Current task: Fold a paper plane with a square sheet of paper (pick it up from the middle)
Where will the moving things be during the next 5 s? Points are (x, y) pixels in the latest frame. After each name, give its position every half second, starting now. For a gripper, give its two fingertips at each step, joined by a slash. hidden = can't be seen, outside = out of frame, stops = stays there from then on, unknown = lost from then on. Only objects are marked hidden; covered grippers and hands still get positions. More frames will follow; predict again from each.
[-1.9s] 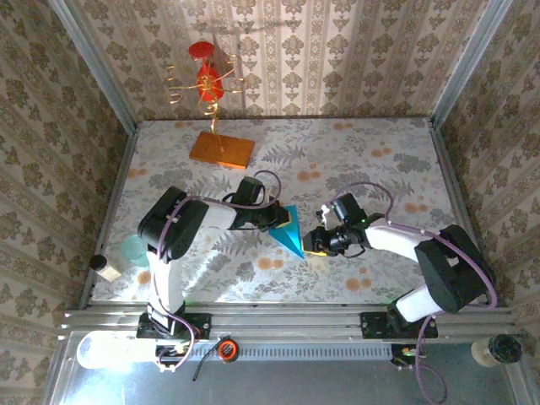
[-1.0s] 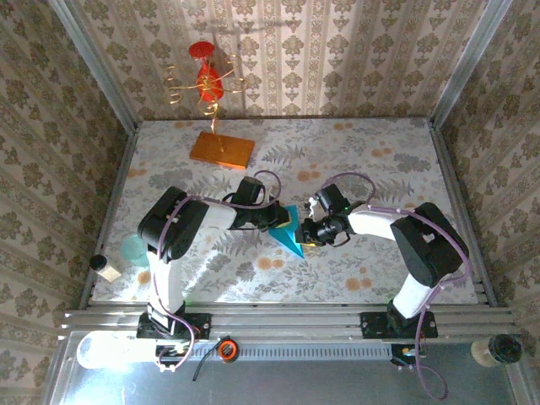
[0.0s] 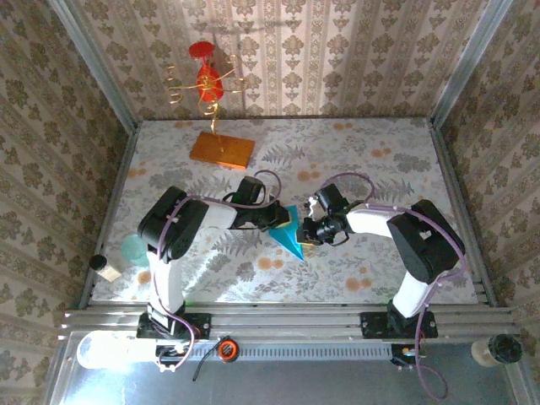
robot's left gripper: (291, 221)/(291, 220) (290, 220)/(291, 220) (292, 219)/(293, 218) (294, 222)/(295, 221) (291, 228)/(292, 228) stops
robot's right gripper: (298, 240)/(301, 240) (299, 240)/(301, 241) (299, 241)/(301, 241) (298, 241)/(301, 241) (298, 241)/(301, 241) (298, 239)/(305, 240) (301, 237)/(303, 238) (294, 242)/(295, 242) (295, 244)/(295, 244) (298, 249)/(299, 249) (304, 258)/(305, 258)

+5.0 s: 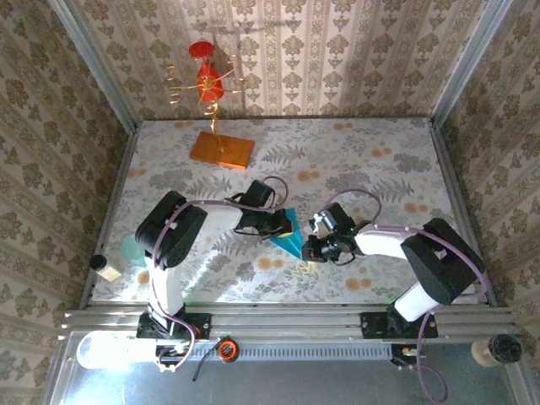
robot's left gripper: (291, 232)/(291, 231) (291, 231)/(291, 231) (291, 231)/(291, 231) (292, 228)/(294, 227) (298, 234)/(299, 233) (297, 240)/(298, 240) (288, 232)/(289, 231) (273, 217)/(274, 217) (264, 210)/(265, 209) (246, 203)/(250, 201) (230, 219)/(248, 210)
robot's right gripper: (304, 258)/(305, 258) (309, 259)/(313, 259) (301, 249)/(301, 250) (301, 252)/(302, 252) (301, 252)/(302, 252) (302, 253)/(302, 253) (303, 254)/(303, 254) (303, 254)/(304, 254) (303, 254)/(304, 254) (300, 250)/(302, 251) (297, 226)/(307, 228)

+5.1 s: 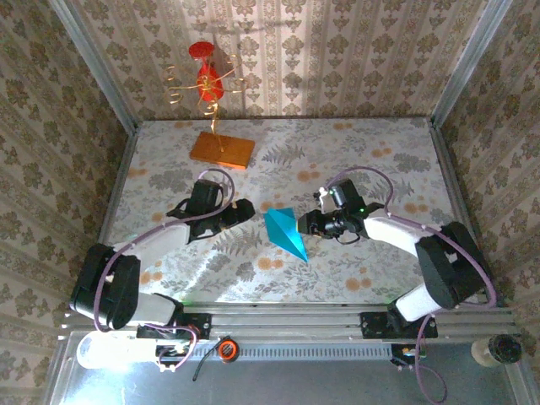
blue folded paper: (285, 230) (285, 230) (285, 230) (285, 230) (282, 223) (280, 216) (278, 210) stops
robot's left gripper: (231, 221)/(252, 211) (238, 224)/(260, 213) (240, 225)/(261, 215) (242, 227)/(264, 217) (260, 239)/(279, 228) (276, 240)/(290, 225) (280, 232)/(288, 224) (280, 232)/(289, 223) (282, 230)/(287, 225) (283, 230)/(286, 227) (282, 229)/(283, 229)
robot's right gripper: (298, 228)/(307, 230) (296, 234)/(302, 235) (298, 233)/(304, 234) (298, 234)/(301, 234) (293, 226)/(294, 227) (287, 212)/(288, 213) (287, 211)/(287, 212) (289, 213)/(289, 213) (289, 212)/(290, 214) (291, 212)/(295, 217) (300, 211)/(307, 216)

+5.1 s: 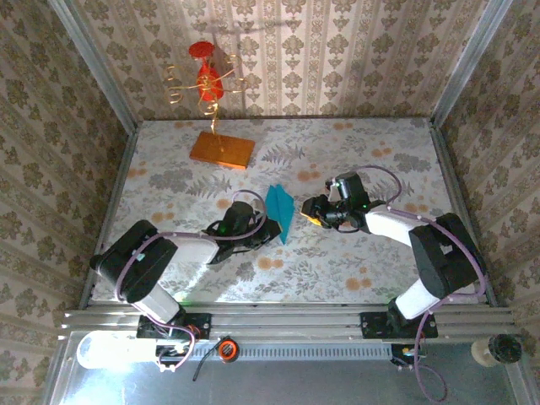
blue folded paper: (280, 210) (273, 198) (267, 186) (267, 202) (267, 208) (269, 209) (270, 210) (279, 214) (298, 223) stops
robot's left gripper: (281, 229)/(281, 229) (264, 207)/(265, 207) (248, 205)/(249, 206) (257, 219)/(259, 221) (263, 227)/(274, 235) (267, 219)/(280, 221) (262, 216)/(275, 216) (271, 218)/(283, 217) (289, 229)/(298, 229) stops
robot's right gripper: (302, 210)/(310, 216) (319, 203)/(329, 209) (340, 206)/(350, 213) (345, 205)/(355, 212) (343, 210)/(354, 218) (344, 208)/(356, 216) (338, 212)/(350, 221) (334, 214)/(346, 222) (323, 218)/(331, 225) (316, 230)/(321, 235) (312, 232)/(316, 237)

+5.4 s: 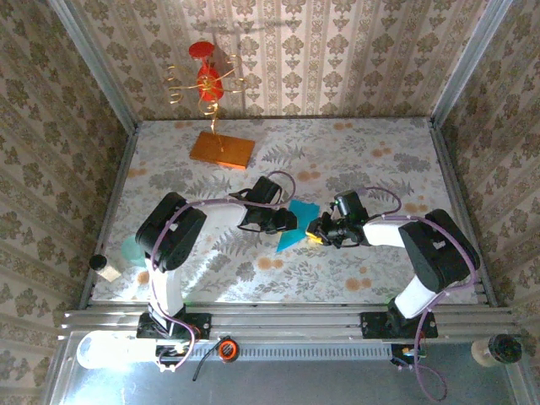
robot's left gripper: (288, 229)/(295, 227) (288, 229)/(295, 227) (288, 228)/(294, 225) (288, 228)/(294, 225) (288, 228)/(294, 225) (276, 213)/(292, 210) (265, 222)/(292, 232) (280, 222)/(301, 240) (289, 224)/(301, 237) (288, 231)/(296, 240) (288, 231)/(294, 238)
robot's right gripper: (308, 231)/(311, 234) (308, 229)/(312, 233) (304, 225)/(307, 228) (303, 229)/(305, 231) (306, 226)/(308, 227) (308, 222)/(308, 222) stops

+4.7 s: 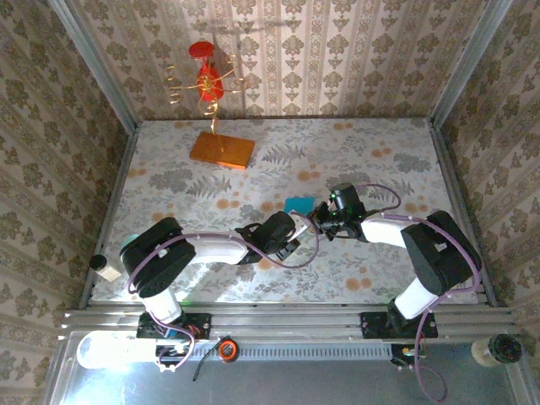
robot's left gripper: (288, 232)/(295, 240) (288, 232)/(293, 238) (290, 233)/(292, 236) (287, 234)/(287, 235) (288, 230)/(288, 230) (291, 235)/(292, 235) (291, 237)/(292, 237) (289, 236)/(289, 236) stops
robot's right gripper: (304, 221)/(304, 222) (304, 222)/(304, 222) (306, 217)/(310, 224) (314, 210)/(324, 222) (312, 215)/(326, 223) (307, 224)/(324, 229) (302, 222)/(320, 226) (298, 218)/(316, 221) stops

